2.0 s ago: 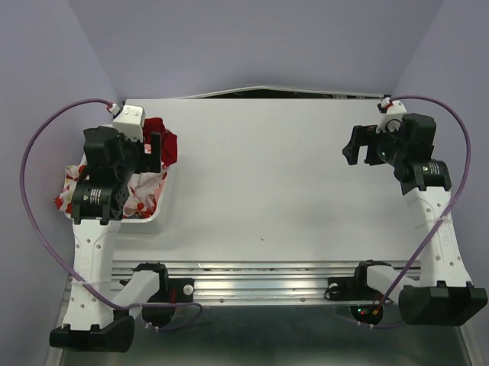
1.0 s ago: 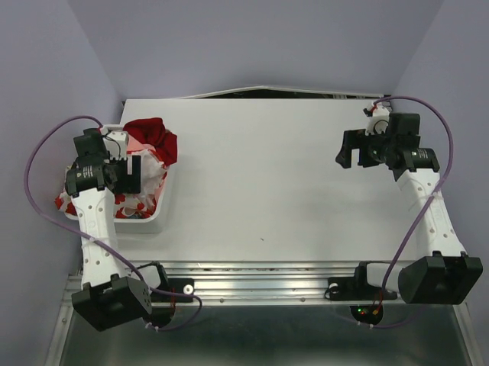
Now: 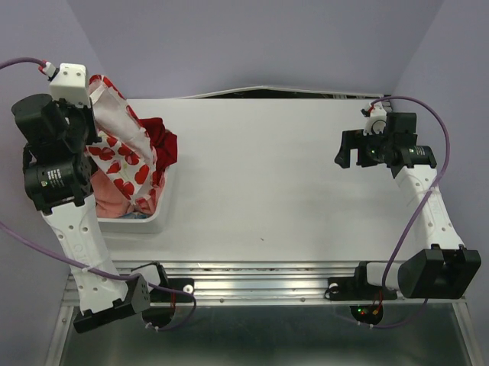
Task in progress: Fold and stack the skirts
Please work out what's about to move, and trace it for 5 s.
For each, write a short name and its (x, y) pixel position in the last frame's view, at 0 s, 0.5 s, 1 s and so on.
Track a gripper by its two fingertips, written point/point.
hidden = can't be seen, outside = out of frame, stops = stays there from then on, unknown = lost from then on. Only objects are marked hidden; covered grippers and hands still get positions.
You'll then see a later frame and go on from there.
white skirt with red flowers: (121, 146) (167, 158) (222, 179) (256, 205) (262, 221) (261, 222) (261, 221) (261, 219) (260, 211) (262, 208) (266, 210)
robot's left gripper: (87, 114)/(87, 115) (140, 71)/(141, 72) (257, 120)/(257, 120) (275, 221)/(275, 227) (252, 134)/(263, 152) (279, 163)/(291, 178) (299, 194)/(309, 215) (285, 200)/(285, 200) (252, 150)/(253, 151) (235, 132)/(243, 139) (262, 177)/(266, 183)
robot's right gripper: (334, 158)/(358, 154) (336, 153)/(361, 151) (369, 140)/(392, 146) (354, 156)/(373, 160) (320, 166)/(334, 169) (310, 180)/(319, 183) (309, 188)/(317, 192) (304, 188)/(311, 193) (302, 192)/(302, 192) (307, 190)/(307, 190) (318, 184)/(318, 184)

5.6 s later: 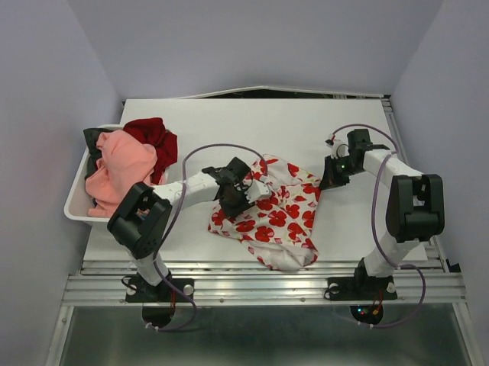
white skirt with red flowers: (271, 213) (271, 213) (271, 213) (271, 213) (271, 208) (270, 204) (267, 215) (267, 217) (266, 217) (265, 212) (270, 175)
robot's left gripper: (233, 210)/(235, 217) (258, 159)/(263, 168) (264, 182)/(267, 189) (269, 184)/(272, 192) (266, 179)/(266, 179) (244, 160)/(244, 160) (235, 208)/(235, 208) (234, 219)/(234, 219) (234, 217)/(234, 217) (228, 209)/(228, 209) (217, 136)/(217, 136)
robot's right gripper: (318, 188)/(318, 188) (317, 188)/(317, 188) (317, 189)/(317, 189) (317, 189)/(317, 189) (321, 187)/(321, 187) (326, 186)/(326, 186) (322, 193)/(335, 190) (309, 176)/(318, 178) (300, 175)/(308, 178) (307, 183)/(307, 183) (329, 134)/(329, 134)

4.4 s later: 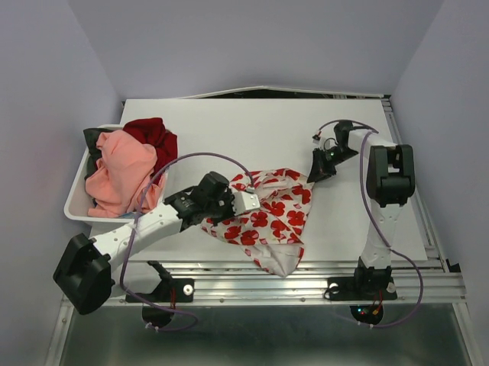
white skirt with red flowers: (265, 217) (267, 181) (284, 136) (279, 161) (287, 125) (285, 106) (272, 156) (277, 179) (277, 179) (279, 181) (274, 185)
robot's left gripper: (229, 211)/(229, 211) (217, 141)/(217, 141) (217, 143)/(217, 143) (223, 144)/(223, 144) (224, 68)/(224, 68) (224, 135)/(224, 135) (229, 187)/(229, 187) (247, 214)/(246, 225) (239, 194)/(241, 200) (230, 191)/(233, 194) (249, 146)/(252, 149)
robot's right gripper: (307, 182)/(307, 182) (327, 139)/(327, 139) (356, 111)/(356, 111) (350, 118)/(350, 118) (354, 66)/(354, 66) (336, 120)/(336, 120) (337, 166)/(338, 166) (339, 175)/(356, 166) (329, 160)/(336, 157) (332, 178)/(333, 178) (307, 215)/(308, 214)

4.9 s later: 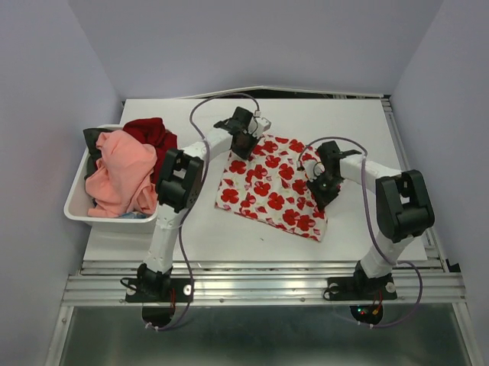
white skirt with red flowers: (275, 185) (272, 181) (271, 181) (270, 192) (270, 196) stops
robot's left gripper: (245, 156)/(248, 158) (237, 144)/(243, 148) (228, 172)/(234, 177) (238, 166)/(243, 170) (235, 149)/(243, 157) (240, 112)/(251, 121) (230, 130)/(241, 134) (231, 135)/(236, 137) (233, 139)/(233, 139) stops
robot's right gripper: (317, 208)/(318, 207) (294, 193)/(295, 191) (310, 186)/(312, 184) (298, 222)/(299, 220) (300, 168)/(306, 164) (307, 135)/(314, 133) (315, 138)/(323, 134) (313, 143)/(321, 139) (315, 134)/(324, 131) (311, 138)/(318, 135) (312, 141)/(316, 138)

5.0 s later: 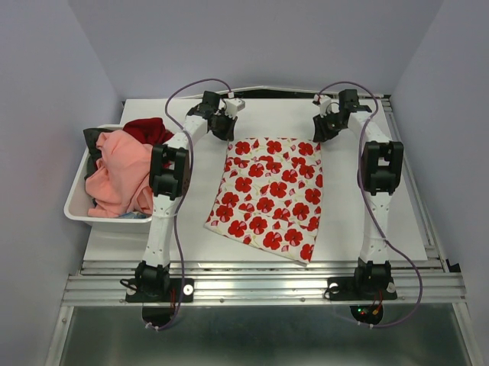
white skirt with red flowers: (270, 197) (270, 198) (273, 188) (273, 165) (268, 182) (270, 189) (270, 189) (272, 191) (274, 195) stops
robot's left gripper: (232, 139)/(232, 139) (232, 140)/(232, 140) (232, 134)/(232, 134) (228, 113)/(228, 113) (219, 152)/(219, 152) (218, 190)/(218, 190) (219, 177)/(219, 177) (222, 188)/(222, 188) (221, 207)/(224, 215) (223, 194)/(227, 204) (232, 206)/(235, 214)
robot's right gripper: (312, 141)/(316, 138) (315, 142)/(315, 142) (319, 134)/(319, 134) (326, 106)/(326, 106) (319, 149)/(319, 149) (313, 186)/(313, 186) (314, 159)/(314, 159) (324, 171)/(324, 171) (320, 197)/(325, 190) (314, 179)/(320, 173) (309, 202)/(313, 197)

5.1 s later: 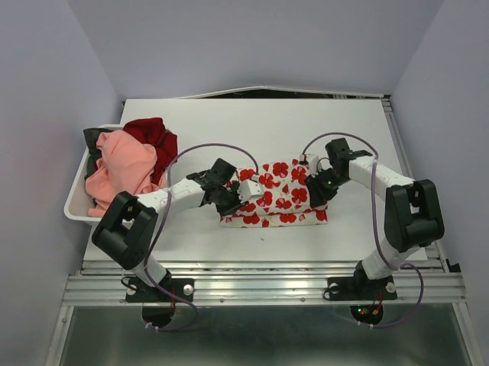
white skirt with red flowers: (274, 195) (272, 201) (268, 202) (267, 195) (264, 183) (265, 183) (264, 182) (264, 183) stops
robot's left gripper: (233, 208)/(234, 213) (231, 220)/(231, 220) (235, 230)/(235, 232) (236, 192)/(243, 205) (234, 184)/(243, 192) (259, 193)/(265, 199) (276, 182)/(284, 191) (276, 186)/(281, 190) (277, 195)/(277, 195) (279, 200)/(281, 203) (278, 185)/(284, 192)
robot's right gripper: (309, 206)/(313, 202) (312, 211)/(312, 211) (305, 212)/(310, 208) (313, 214)/(315, 212) (302, 164)/(304, 162) (306, 179)/(310, 179) (291, 187)/(294, 188) (292, 189)/(293, 190) (291, 191)/(291, 191) (293, 191)/(294, 192) (302, 188)/(306, 190)

